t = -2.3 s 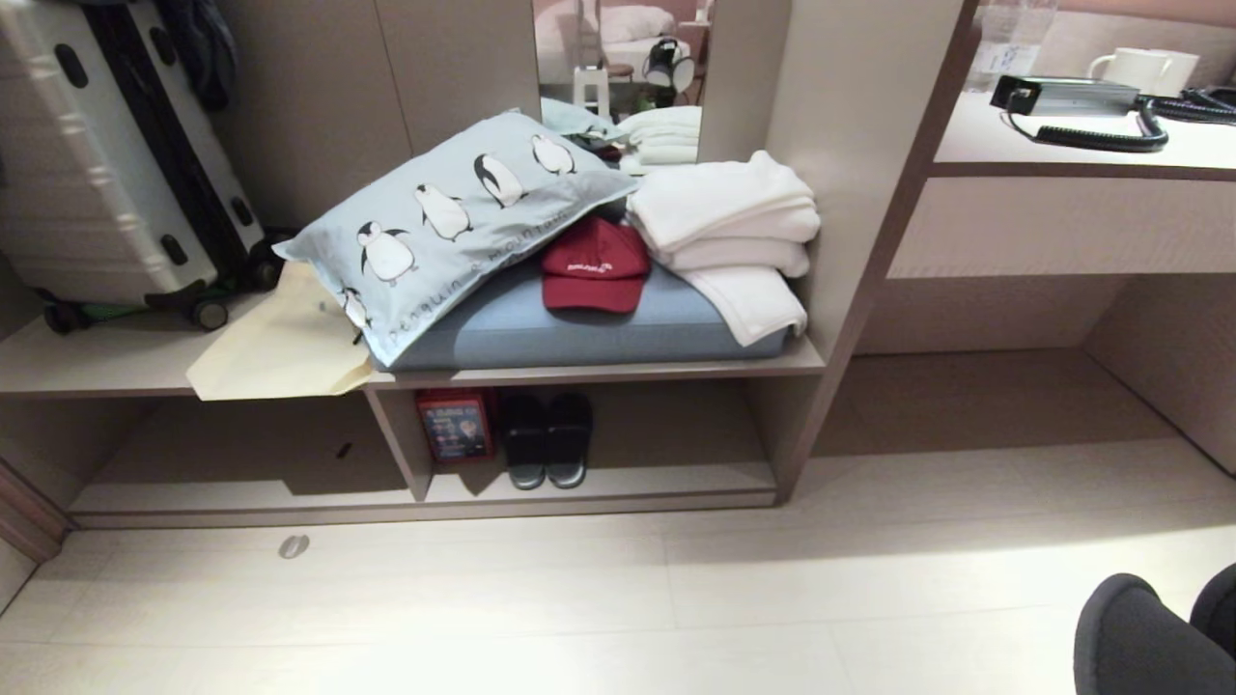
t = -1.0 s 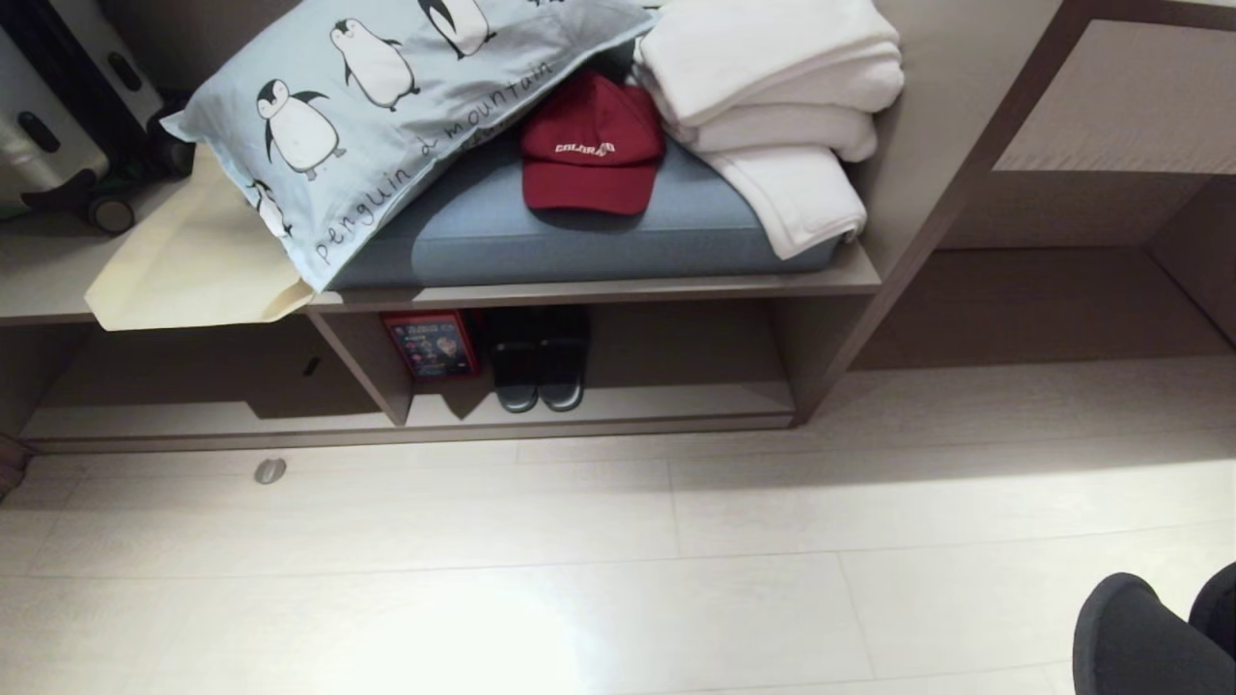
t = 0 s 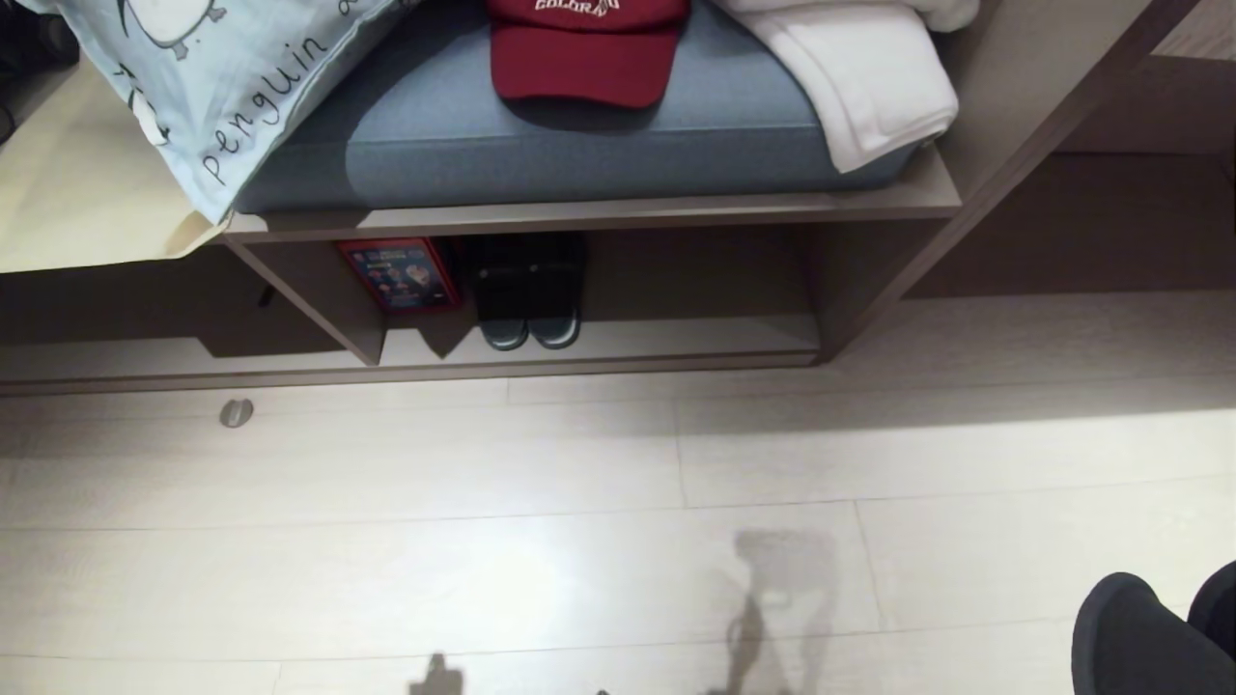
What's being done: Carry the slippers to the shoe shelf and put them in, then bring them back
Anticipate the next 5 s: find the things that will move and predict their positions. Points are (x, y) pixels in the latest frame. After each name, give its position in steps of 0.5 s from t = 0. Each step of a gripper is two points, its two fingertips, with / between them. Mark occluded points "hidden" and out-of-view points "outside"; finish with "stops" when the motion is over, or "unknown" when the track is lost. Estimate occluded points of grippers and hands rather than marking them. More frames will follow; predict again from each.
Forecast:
pair of dark slippers: (1166, 641) (1166, 641) (1166, 641) (1166, 641) (1166, 641) (1166, 641) (1163, 638) (1175, 480) (1068, 282) (1006, 131) (981, 54)
robot's right gripper: outside outside outside outside outside outside outside outside (1047, 237)/(1051, 237) (986, 116)/(990, 116) outside

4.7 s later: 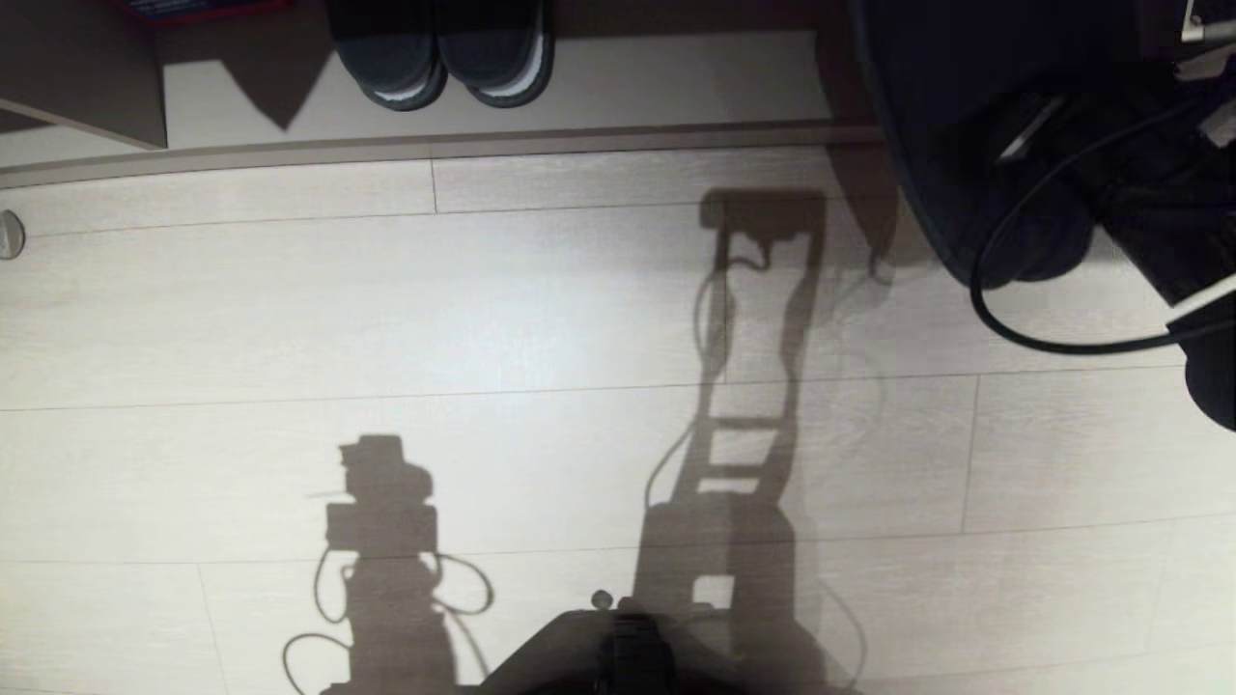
pair of dark slippers: (995, 87) (973, 49) (955, 40) (941, 43) (926, 46) (911, 48) (908, 52) (908, 55) (911, 66) (915, 77) (916, 81)
robot's right gripper: (998, 24)/(1002, 24) outside outside outside outside outside outside outside (871, 39)/(962, 39) (863, 41)/(958, 40) (868, 56)/(968, 47)

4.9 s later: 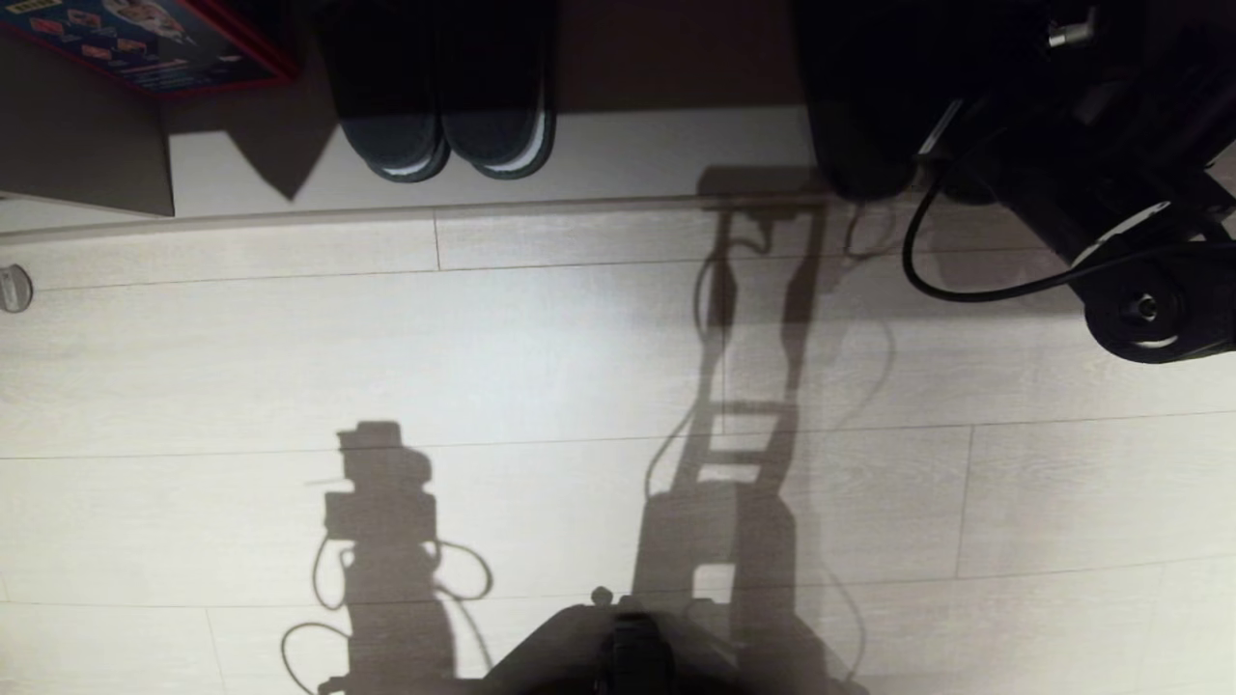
robot's right gripper: (866, 55)/(965, 47) (882, 58)/(985, 47) (921, 133)/(1006, 117) (1062, 162)/(1065, 161) outside outside outside outside outside outside (1176, 351)/(1204, 345)

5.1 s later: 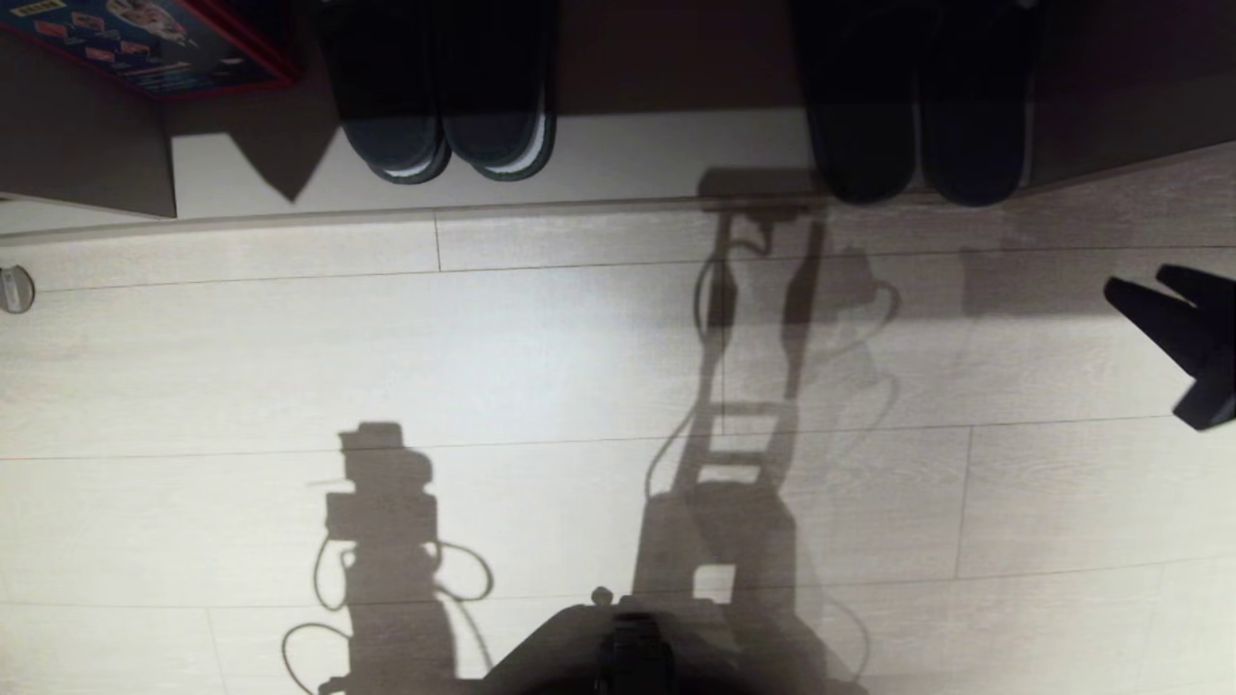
pair of dark slippers: (917, 83) (917, 83) (917, 83) (917, 83) (917, 83) (920, 88) (960, 120) (1051, 192) (1112, 291) (1174, 389) (1178, 510)
robot's right gripper: (1117, 284)/(1167, 272) (966, 122)/(1058, 99) (903, 74)/(1006, 49) (880, 36)/(986, 14) (896, 34)/(935, 27) (925, 28)/(928, 28) (945, 91)/(948, 91) (1047, 164)/(1050, 163) outside outside outside

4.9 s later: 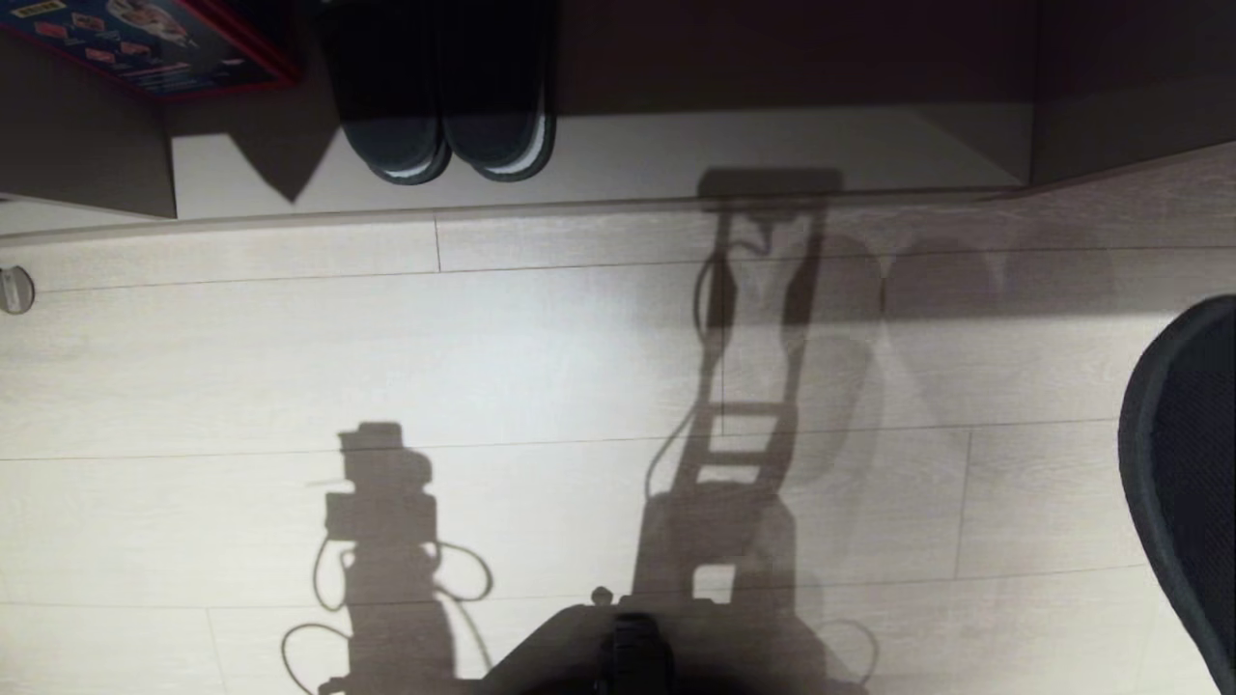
pair of dark slippers: (1193, 473) (1148, 577) (1130, 609) (1120, 625) stops

